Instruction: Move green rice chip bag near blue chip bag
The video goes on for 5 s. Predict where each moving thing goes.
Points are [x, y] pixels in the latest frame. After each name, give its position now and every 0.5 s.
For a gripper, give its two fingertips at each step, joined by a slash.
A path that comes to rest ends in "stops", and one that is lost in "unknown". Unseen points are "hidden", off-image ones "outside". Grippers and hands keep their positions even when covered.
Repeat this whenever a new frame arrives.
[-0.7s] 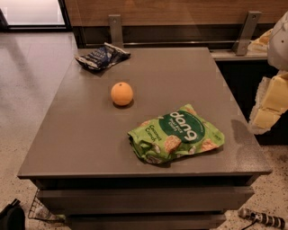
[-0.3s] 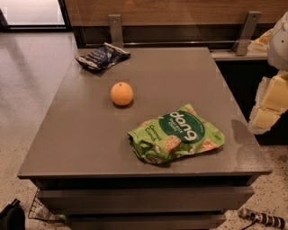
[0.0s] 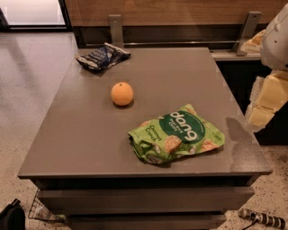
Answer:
green rice chip bag: [176, 136] [176, 136] [176, 136] [174, 138] [171, 143] [170, 144] [170, 143] [172, 135] [179, 114] [197, 80] [203, 53]
robot gripper: [241, 49]/[250, 129] [195, 75]/[214, 139] [175, 93]/[198, 151] [168, 108]/[188, 164] [164, 117]/[179, 167] [163, 122]/[176, 163] [164, 124]/[176, 160] [168, 118]/[178, 150] [176, 97]/[182, 128] [195, 66]/[196, 95] [202, 42]/[201, 67]

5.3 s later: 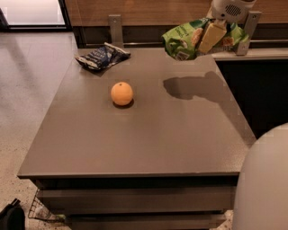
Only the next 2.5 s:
green rice chip bag: [203, 39] [187, 36] [170, 38] [156, 44] [152, 46] [151, 48]
robot gripper: [202, 30]/[200, 52] [187, 30]/[185, 49] [171, 33]/[168, 49] [158, 39]/[156, 54] [154, 40]/[152, 56] [151, 42]/[150, 58]

